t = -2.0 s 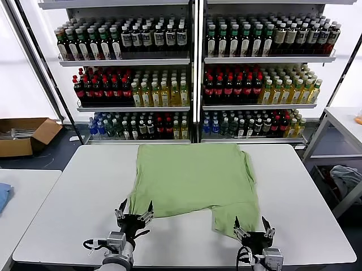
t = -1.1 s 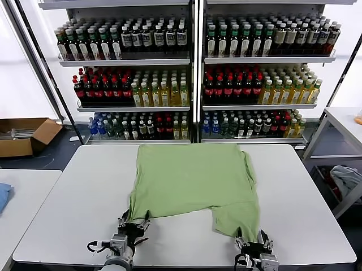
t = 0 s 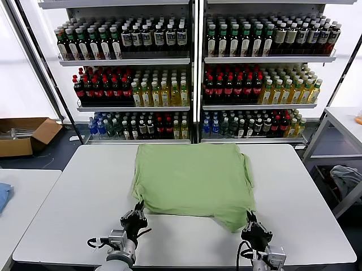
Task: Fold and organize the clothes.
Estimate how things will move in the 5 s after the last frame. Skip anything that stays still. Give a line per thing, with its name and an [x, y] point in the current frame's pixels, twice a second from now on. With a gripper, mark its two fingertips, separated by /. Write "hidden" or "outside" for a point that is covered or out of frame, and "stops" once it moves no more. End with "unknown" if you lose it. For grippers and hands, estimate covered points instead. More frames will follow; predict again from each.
green shirt: [196, 180] [193, 168] [192, 167] [192, 166] [192, 166] [192, 166] [192, 166] [192, 166] [191, 167] [192, 174] [192, 190]
robot's left gripper: [140, 203]/[141, 203] [139, 181]/[140, 181] [144, 169]/[145, 169] [143, 164]/[147, 164] [130, 166]/[147, 165] [125, 173]/[145, 173] [123, 177]/[143, 177] [126, 182]/[141, 182] [130, 182]/[133, 183] [131, 186]/[132, 186] [120, 204]/[121, 204]
robot's right gripper: [252, 205]/[250, 204] [251, 175]/[249, 175] [239, 163]/[238, 163] [235, 156]/[226, 156] [241, 155]/[222, 150] [260, 171]/[239, 168] [263, 182]/[242, 180] [256, 186]/[244, 185] [253, 191]/[251, 191] [253, 196]/[251, 196] [260, 219]/[258, 219]

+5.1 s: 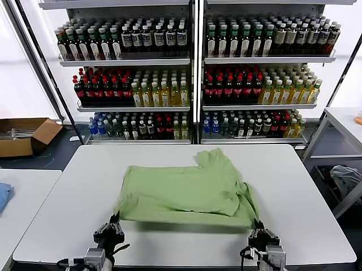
green shirt: [192, 193] [191, 197] [190, 202] [189, 204] [189, 204] [189, 204] [188, 205] [187, 204] [187, 203] [187, 202] [183, 206]
robot's left gripper: [117, 209]/[118, 209] [116, 231]/[122, 231] [111, 202]/[133, 202] [119, 175]/[141, 178] [123, 165]/[142, 169] [120, 168]/[139, 171] [122, 172]/[138, 174] [130, 178]/[136, 178] [135, 173]/[136, 173] [132, 161]/[133, 161] [127, 168]/[128, 168]
robot's right gripper: [260, 224]/[258, 224] [272, 232]/[258, 232] [284, 187]/[258, 186] [263, 150]/[242, 153] [245, 143]/[226, 146] [235, 150]/[218, 153] [232, 156]/[218, 158] [228, 164]/[224, 164] [229, 160]/[228, 160] [230, 147]/[228, 147] [232, 164]/[231, 164]

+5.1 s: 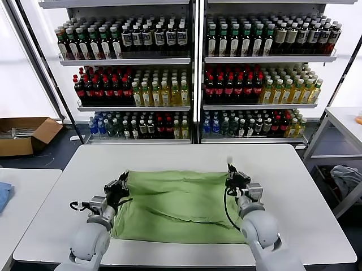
green shirt: [182, 207] [184, 215] [186, 216] [186, 217] [186, 217] [186, 217] [186, 217] [184, 217] [166, 215] [106, 209] [100, 208]
robot's left gripper: [126, 170]/[127, 170] [125, 187]/[126, 187] [125, 196]/[126, 197] [125, 197]/[126, 198] [122, 196]/[130, 197] [107, 194]/[130, 195] [109, 203]/[131, 202] [117, 209]/[128, 208] [110, 206]/[112, 206] [41, 192]/[43, 192] [37, 174]/[39, 174]
robot's right gripper: [234, 167]/[232, 167] [245, 190]/[244, 190] [248, 204]/[246, 204] [252, 211]/[250, 211] [256, 214]/[249, 214] [269, 200]/[247, 198] [273, 199]/[246, 197] [273, 198]/[247, 196] [275, 193]/[249, 191] [277, 190]/[251, 187] [278, 190]/[251, 187]

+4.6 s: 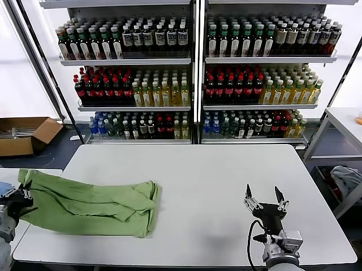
green shirt: [89, 207] [104, 208] [114, 208] [121, 208] [124, 209] [126, 209] [128, 209] [128, 209] [128, 209] [129, 209] [123, 208]
robot's left gripper: [29, 184]/[31, 184] [53, 175]/[55, 175] [107, 181]/[109, 181] [136, 187]/[137, 188] [149, 196]/[152, 197] [158, 201]/[175, 205] [121, 173]/[144, 173] [94, 174]/[116, 174] [93, 191]/[113, 190] [97, 197]/[113, 196] [105, 199]/[108, 198]
robot's right gripper: [277, 189]/[251, 186] [279, 191]/[252, 188] [282, 198]/[255, 194] [281, 201]/[254, 197] [279, 202]/[252, 198] [277, 199]/[250, 196] [272, 196]/[246, 194] [270, 195]/[244, 192] [267, 195]/[242, 192] [265, 195]/[240, 192] [265, 192]/[240, 190]

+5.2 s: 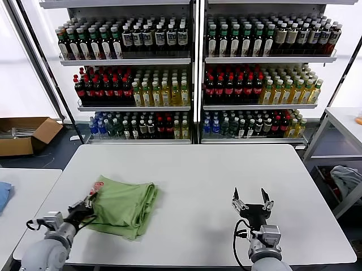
green shirt: [119, 207] [63, 194] [76, 193] [109, 191] [142, 196] [162, 200] [165, 201] stops
robot's left gripper: [98, 195]/[100, 195] [41, 174]/[43, 174] [52, 166]/[55, 166] [113, 173]/[115, 173] [167, 184]/[169, 184] [186, 189]/[193, 190] [171, 177]/[191, 179] [130, 175]/[153, 176] [110, 176]/[134, 176] [107, 177]/[131, 176] [107, 178]/[131, 176]
robot's right gripper: [263, 190]/[238, 189] [257, 185]/[232, 184] [258, 186]/[234, 185] [260, 188]/[236, 187] [264, 189]/[239, 188] [261, 189]/[236, 188] [247, 190]/[224, 189] [227, 197]/[206, 195] [221, 201]/[200, 200] [207, 204]/[194, 203] [205, 205]/[198, 205]

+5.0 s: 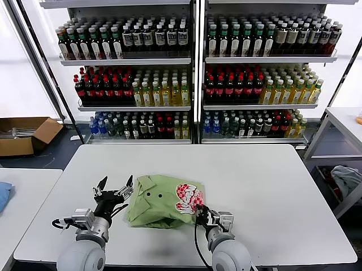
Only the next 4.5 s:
robot's left gripper: [107, 178]/[131, 176] [107, 179]/[131, 177] [111, 180]/[135, 179] [112, 182]/[135, 180] [115, 182]/[138, 181] [115, 183]/[138, 182] [117, 184]/[140, 183] [121, 187]/[144, 186] [124, 188]/[146, 188] [122, 190]/[145, 190]
robot's right gripper: [205, 205]/[198, 205] [207, 205]/[206, 205] [217, 202]/[215, 202] [200, 196]/[190, 199] [194, 199]/[176, 211] [198, 206]/[180, 219] [200, 202]/[181, 215] [196, 206]/[175, 217] [196, 220]/[176, 227] [200, 226]/[181, 232]

